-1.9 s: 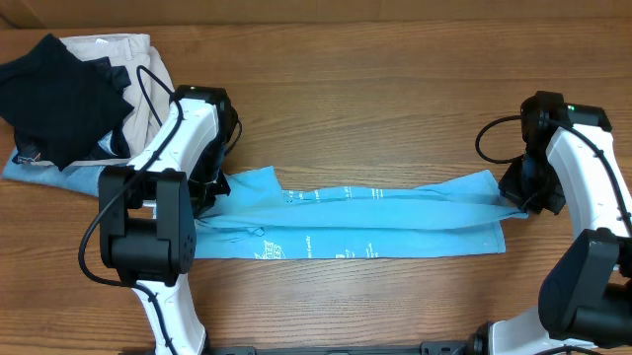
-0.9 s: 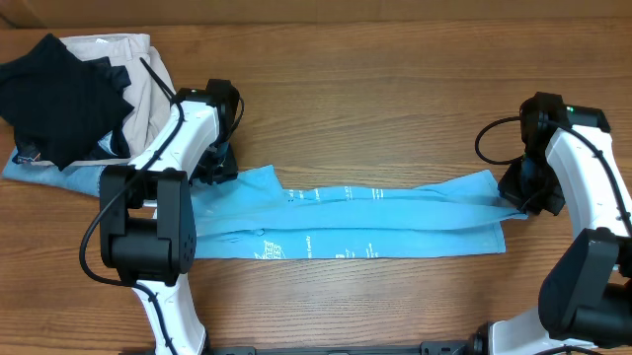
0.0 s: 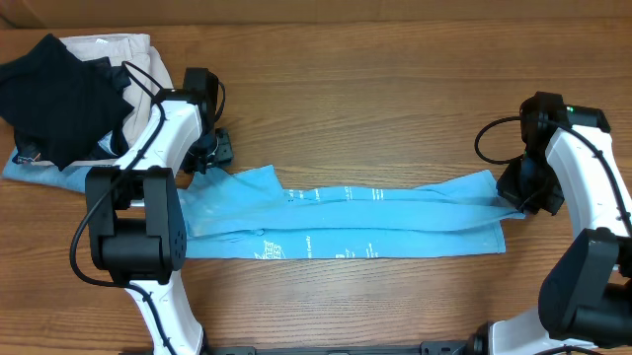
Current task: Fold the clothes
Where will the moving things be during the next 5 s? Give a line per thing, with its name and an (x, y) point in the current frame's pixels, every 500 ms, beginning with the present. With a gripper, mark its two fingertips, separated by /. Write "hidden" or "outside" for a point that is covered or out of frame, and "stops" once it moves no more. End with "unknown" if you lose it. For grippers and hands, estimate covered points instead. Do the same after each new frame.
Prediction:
robot's left gripper: (200, 168)/(219, 164) (192, 166)/(216, 162) (201, 165)/(207, 164) (201, 145)/(201, 145) (187, 96)/(187, 96) (196, 140)/(196, 140) (198, 167)/(198, 167) (202, 221)/(202, 221) (196, 231)/(196, 231) (176, 224)/(176, 224) (170, 226)/(171, 226)

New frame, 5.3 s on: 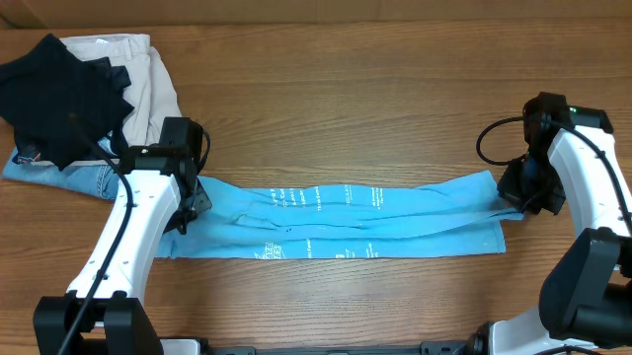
light blue T-shirt: (334, 220) (334, 220) (334, 220) (334, 220) (334, 220) (334, 220) (334, 220) (339, 219) (368, 215) (353, 216) (343, 218)
robot's left gripper: (175, 218)/(175, 218) (174, 197)/(175, 197) (170, 210)/(177, 207) (154, 211)/(160, 208) (156, 216)/(166, 211) (159, 224)/(185, 211) (160, 227)/(187, 213) (164, 214)/(192, 199) (170, 203)/(197, 187) stops
robot's right gripper: (523, 211)/(524, 212) (520, 208)/(521, 209) (520, 206)/(521, 206) (507, 202)/(520, 207) (499, 202)/(525, 213) (474, 213)/(501, 226) (475, 213)/(493, 222) (487, 217)/(488, 218) (544, 183)/(548, 185) (443, 187)/(445, 187) (393, 204)/(395, 203)

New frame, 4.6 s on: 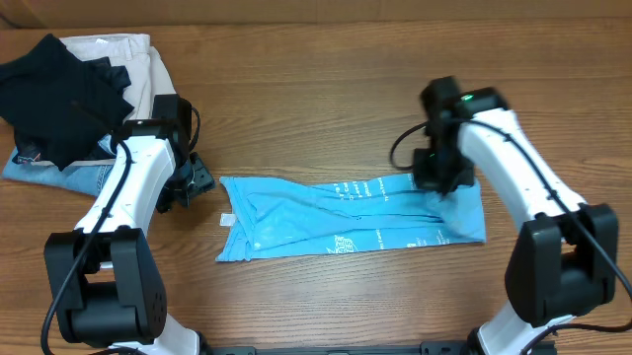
light blue T-shirt: (348, 217) (342, 218) (342, 217) (342, 216) (342, 216) (342, 216) (342, 216) (342, 216) (327, 213) (291, 205) (255, 197)
robot's left gripper: (172, 205)/(199, 191) (172, 205)/(199, 191) (172, 205)/(199, 191) (172, 205)/(199, 191) (172, 207)/(200, 192) (173, 213)/(205, 198) (189, 216)/(231, 203) (220, 218)/(258, 210) (237, 219)/(269, 213) (257, 223)/(257, 223) (174, 180)/(174, 179)
robot's right gripper: (428, 192)/(431, 192) (392, 203)/(394, 203) (395, 199)/(404, 198) (413, 182)/(424, 183) (387, 207)/(397, 207) (372, 222)/(381, 221) (390, 181)/(406, 180) (392, 181)/(408, 180) (393, 182)/(408, 180) (393, 182)/(408, 181) (420, 174)/(437, 174)

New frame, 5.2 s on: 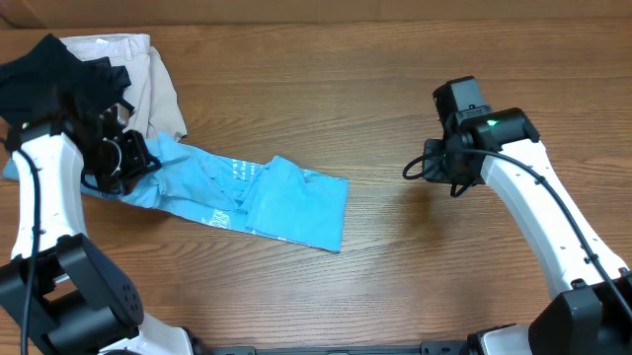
light blue T-shirt: (240, 194) (272, 202) (280, 204) (281, 204) (285, 205) (286, 203) (283, 200) (282, 199) (282, 200) (287, 203) (298, 210)
robot's left gripper: (161, 166)/(161, 165) (253, 178)/(254, 178) (271, 186)/(272, 186) (270, 170)/(271, 170) (285, 182)/(286, 182) (311, 200)/(332, 201) (209, 158)/(235, 151) (189, 159)/(216, 151) (189, 160)/(216, 151) (188, 162)/(217, 153) (187, 167)/(216, 158)
robot's right gripper: (434, 171)/(451, 172) (437, 176)/(454, 177) (438, 177)/(455, 179) (438, 178)/(455, 179) (438, 179)/(455, 181) (437, 182)/(454, 183) (363, 184)/(379, 182) (314, 203)/(328, 199) (300, 209)/(313, 206) (325, 226)/(325, 226) (351, 225)/(354, 225)

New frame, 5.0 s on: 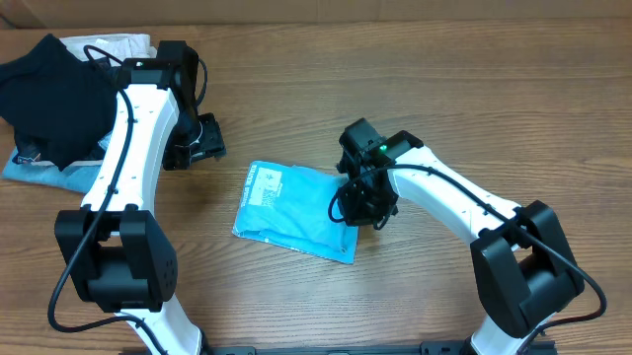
robot's left gripper: (187, 167)/(216, 158) (191, 159)/(221, 151) (205, 149)/(237, 144) (205, 153)/(236, 148) (205, 154)/(236, 150) (205, 155)/(236, 150) (204, 162)/(236, 157) (204, 158)/(236, 153) (236, 135)/(263, 139) (242, 174)/(265, 178) (232, 212)/(241, 213)
robot's right gripper: (351, 225)/(354, 225) (364, 239)/(371, 238) (356, 233)/(366, 232) (328, 209)/(343, 208) (328, 215)/(344, 214) (321, 221)/(322, 221) (354, 235)/(358, 234) (354, 240)/(368, 237) (332, 231)/(342, 229) (336, 252)/(347, 250) (364, 213)/(375, 213)

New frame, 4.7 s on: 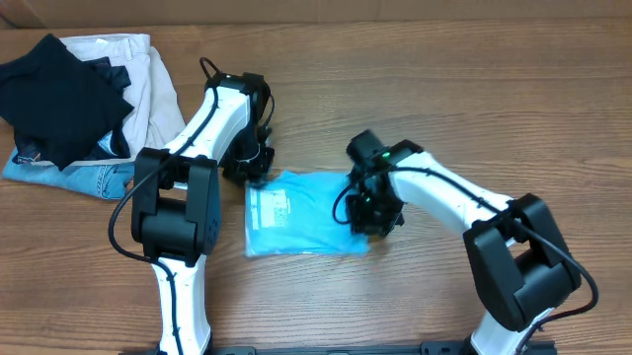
light blue T-shirt: (306, 213) (307, 214) (307, 216) (307, 216) (309, 218) (303, 204) (180, 125) (111, 99) (80, 98) (53, 101) (49, 102)
robot's left gripper: (242, 187)/(254, 189) (229, 222)/(239, 222) (225, 155)/(271, 155) (278, 166)/(312, 172) (309, 191)/(324, 191) (311, 184)/(312, 184) (190, 91)/(191, 91) (98, 57)/(100, 57) (35, 54)/(37, 54) (16, 79)/(22, 76) outside
robot's right gripper: (355, 233)/(366, 232) (370, 206)/(381, 205) (382, 201)/(394, 200) (383, 202)/(394, 201) (383, 202)/(395, 201) (393, 202)/(405, 201) (423, 152)/(437, 153) (426, 161)/(440, 161) (426, 161)/(440, 162) (423, 162)/(437, 163) (411, 154)/(443, 156)

